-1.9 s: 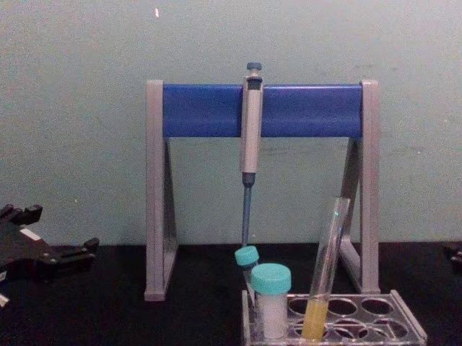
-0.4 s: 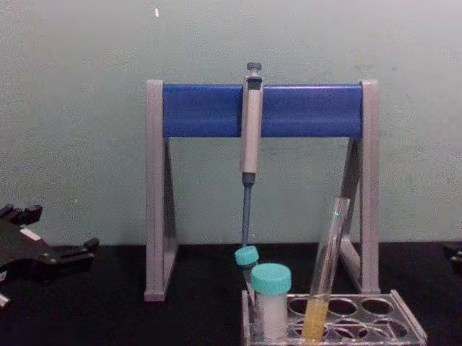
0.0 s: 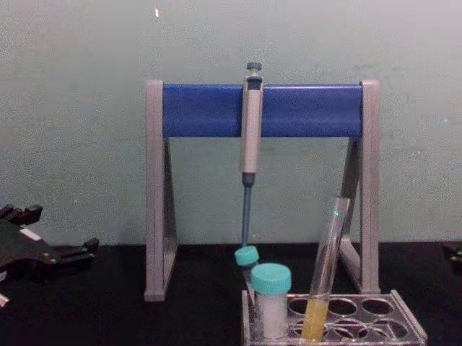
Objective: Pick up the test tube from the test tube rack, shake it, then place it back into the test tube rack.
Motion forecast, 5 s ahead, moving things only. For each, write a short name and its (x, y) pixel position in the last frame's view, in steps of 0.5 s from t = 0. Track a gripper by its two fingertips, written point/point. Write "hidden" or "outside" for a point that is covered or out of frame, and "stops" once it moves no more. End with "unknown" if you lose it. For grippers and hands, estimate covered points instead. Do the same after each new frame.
robot's right gripper: (449, 248)/outside (450, 248)/outside (444, 262)/outside (390, 260)/(444, 236) (333, 260)/(381, 247) (303, 248)/(349, 241) (293, 252)/(338, 245) (292, 253)/(338, 246) (301, 251)/(330, 246) (312, 250)/(324, 248) (312, 249)/(323, 247)

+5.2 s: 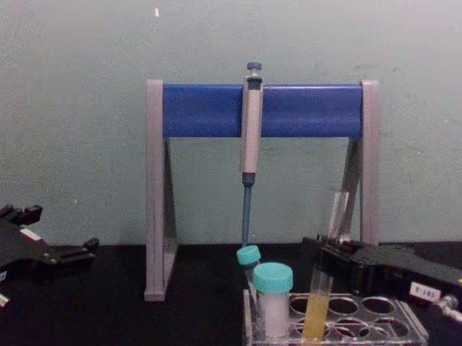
glass test tube with yellow liquid: (325, 271) (314, 271) (316, 262) (321, 213) (338, 204) (354, 196) (370, 187) (327, 187) (334, 173) (365, 174) (361, 173)
robot's right gripper: (308, 245)/(319, 243) (294, 250)/(305, 244) (296, 234)/(308, 228) (302, 176)/(314, 171) (309, 132)/(321, 128) (323, 133)/(335, 129) (349, 154)/(361, 148) (307, 151)/(319, 146) (315, 137)/(327, 134) (348, 135)/(360, 131) (349, 154)/(361, 148)

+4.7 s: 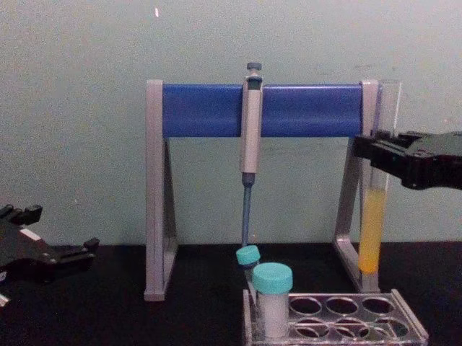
glass test tube with yellow liquid: (380, 177) (349, 171) (333, 159) (352, 164) (373, 182) (380, 196) (340, 190) (343, 174) (346, 175) stops
robot's right gripper: (361, 143)/(373, 138) (329, 153)/(341, 147) (315, 124)/(328, 121) (336, 130)/(349, 126) (367, 139)/(380, 134) (358, 166)/(370, 160) (314, 149)/(325, 145) (328, 138)/(340, 134) (332, 140)/(344, 136) stops

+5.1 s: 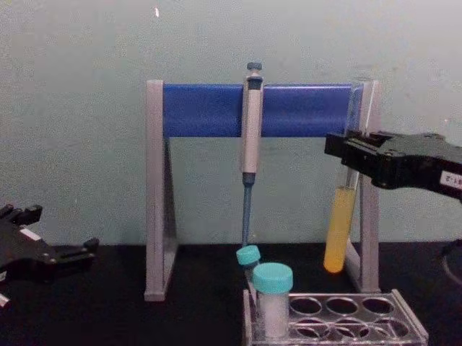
glass test tube with yellow liquid: (348, 175) (346, 180) (336, 200) (325, 216) (323, 231) (320, 248) (317, 259) (315, 267) (312, 272) stops
robot's right gripper: (331, 140)/(343, 136) (329, 143)/(340, 139) (315, 163)/(325, 157) (305, 178)/(316, 172) (303, 194)/(313, 188) (300, 212)/(310, 205) (297, 230)/(307, 224) (294, 246)/(304, 240) (291, 256)/(301, 249) (291, 256)/(301, 249) (284, 258)/(304, 246)

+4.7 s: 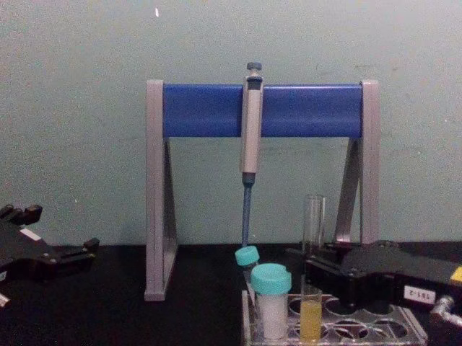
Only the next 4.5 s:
robot's right gripper: (291, 256)/(301, 249) (279, 261)/(307, 243) (273, 266)/(316, 239) (285, 217)/(329, 194) (380, 138)/(441, 119) (417, 231)/outside (416, 286)/outside (411, 298)/outside stops

